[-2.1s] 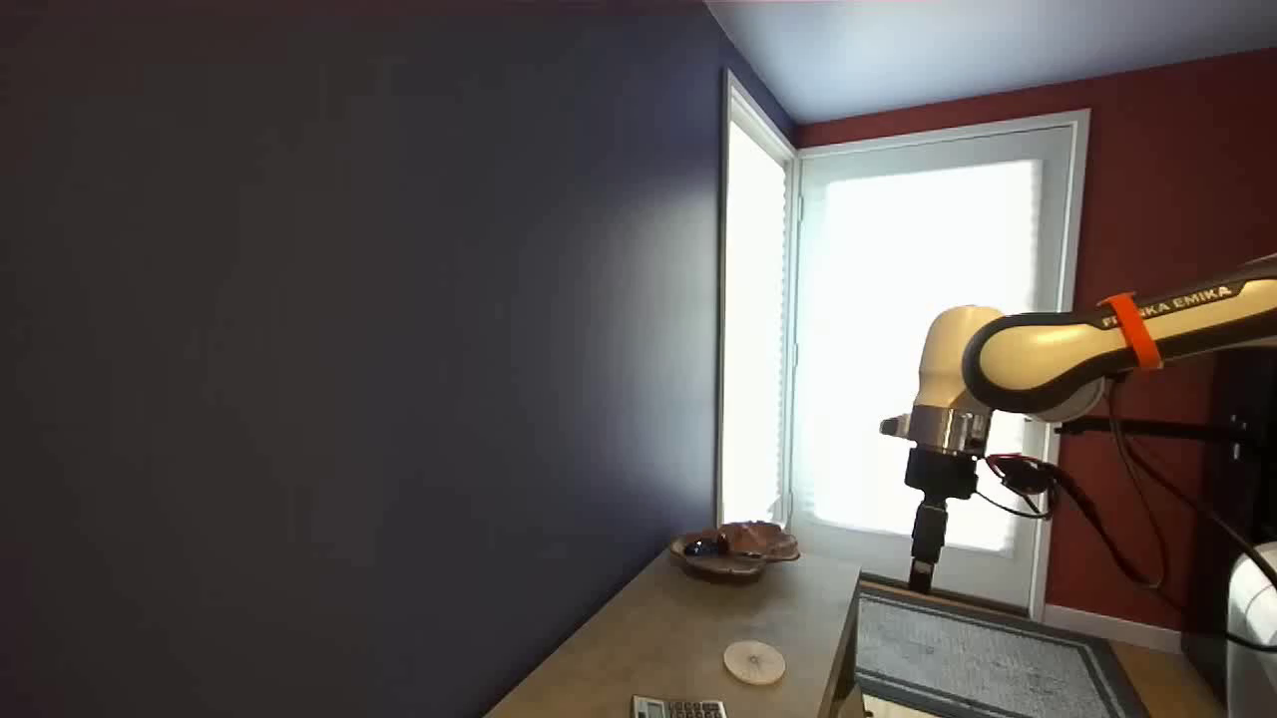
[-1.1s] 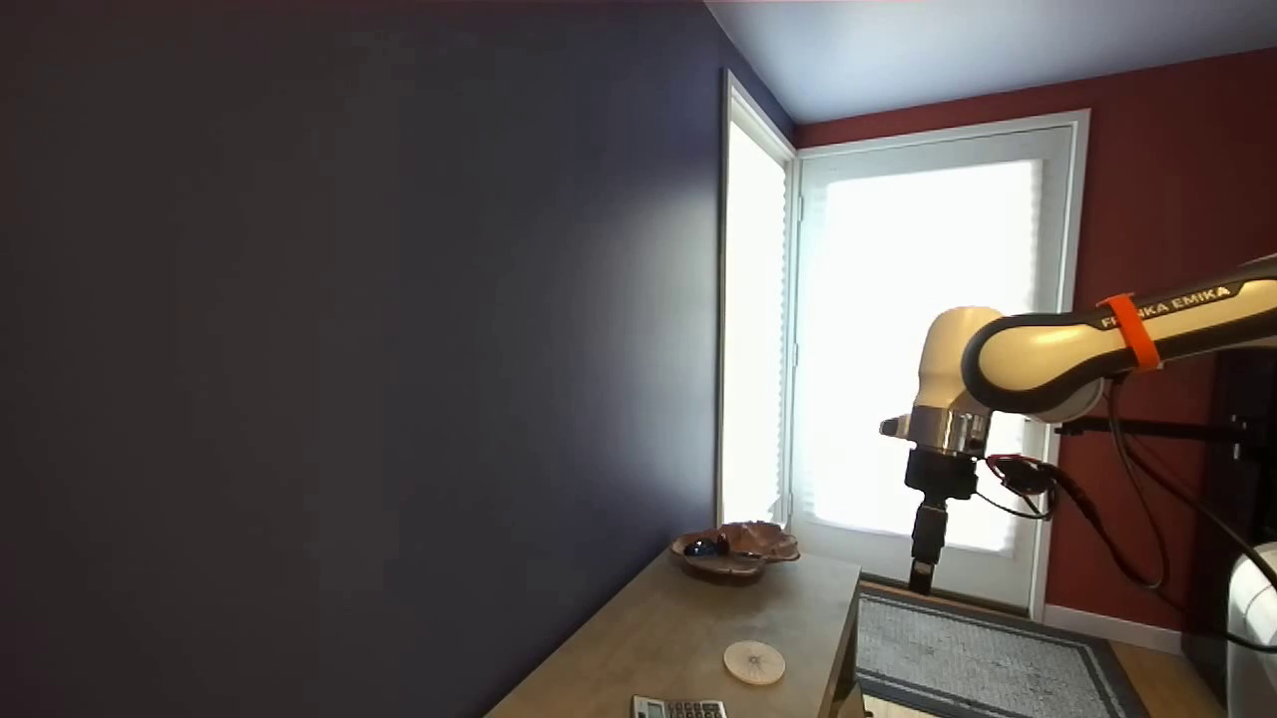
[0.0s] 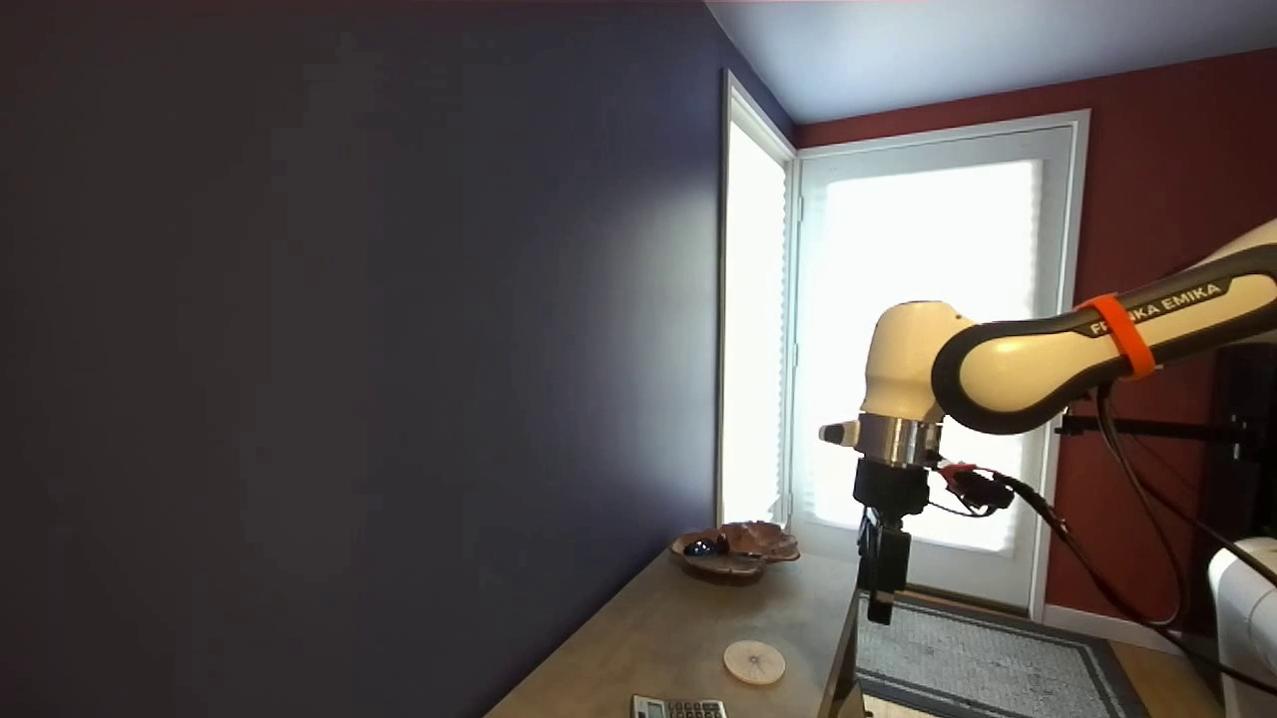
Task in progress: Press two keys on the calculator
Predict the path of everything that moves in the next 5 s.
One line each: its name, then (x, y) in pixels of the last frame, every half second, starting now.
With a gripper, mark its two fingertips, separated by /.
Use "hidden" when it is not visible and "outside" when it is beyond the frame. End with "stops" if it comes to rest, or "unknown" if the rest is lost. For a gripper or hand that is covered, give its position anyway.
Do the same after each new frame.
gripper: (866, 587)/(876, 616) (810, 597)/(813, 629) (768, 612)/(764, 648) (743, 632)/(738, 652) (715, 662)/(715, 663) (704, 673)/(704, 673) (704, 680)/(704, 681) (695, 693)/(695, 693) (692, 695)/(692, 695) (684, 701)/(684, 701) (685, 705)/(685, 705)

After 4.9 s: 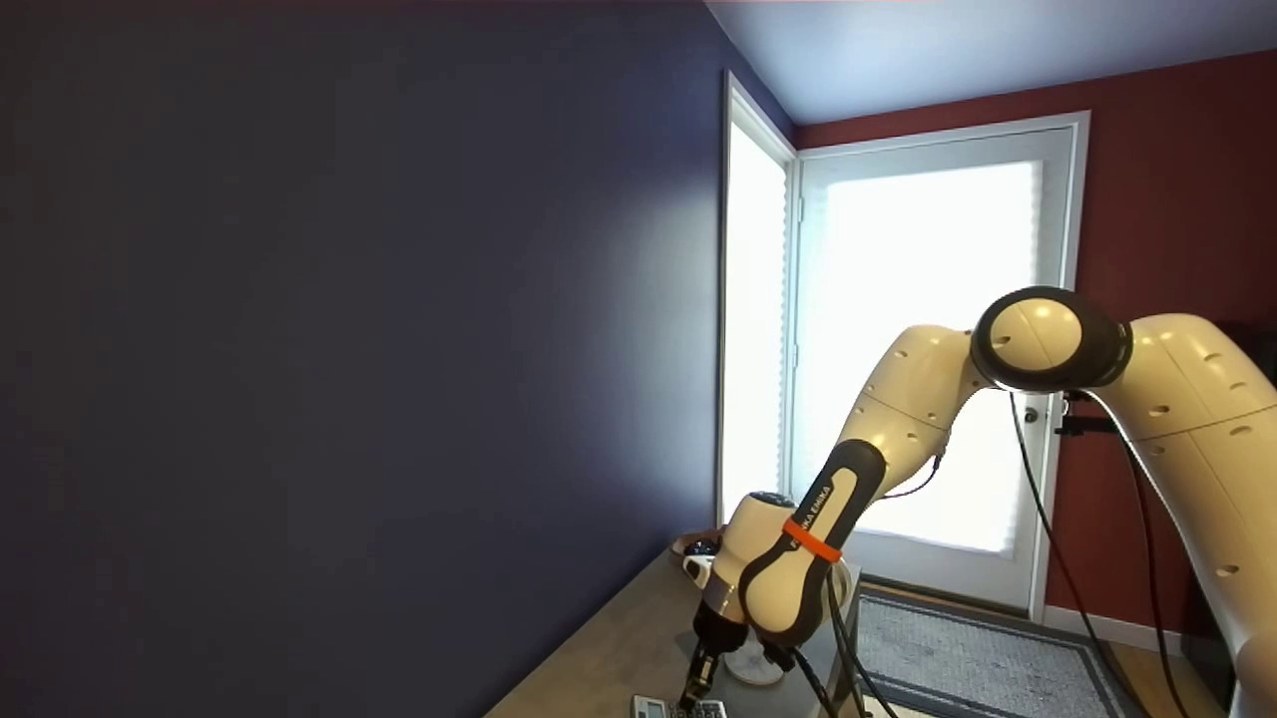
gripper: (685, 704)/(685, 705) (685, 705)/(685, 705) (676, 693)/(676, 693) (673, 691)/(673, 691) (678, 698)/(677, 698) (682, 704)/(682, 704) (686, 711)/(685, 712) (685, 713)/(685, 713) (684, 713)/(684, 713) (684, 712)/(684, 712) (674, 675)/(674, 676)

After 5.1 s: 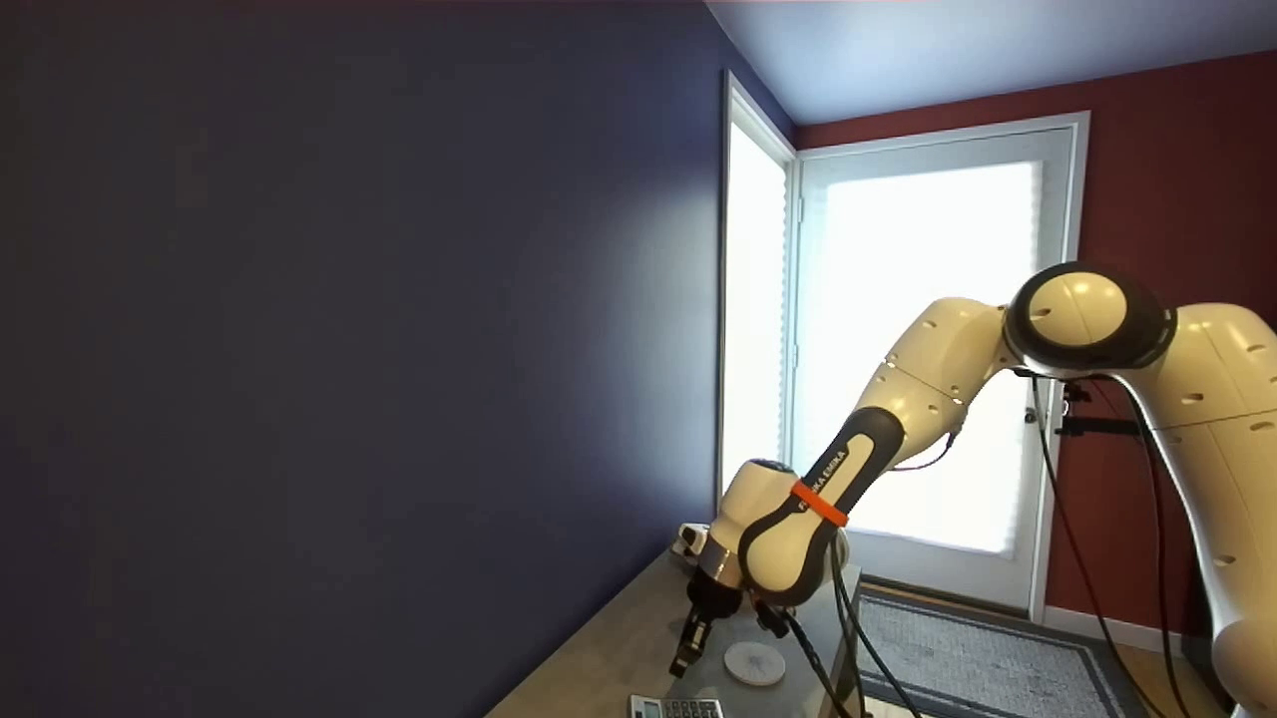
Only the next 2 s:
gripper: (675, 672)/(675, 672) (699, 638)/(696, 650) (760, 592)/(756, 614) (832, 535)/(836, 550) (845, 527)/(852, 543)

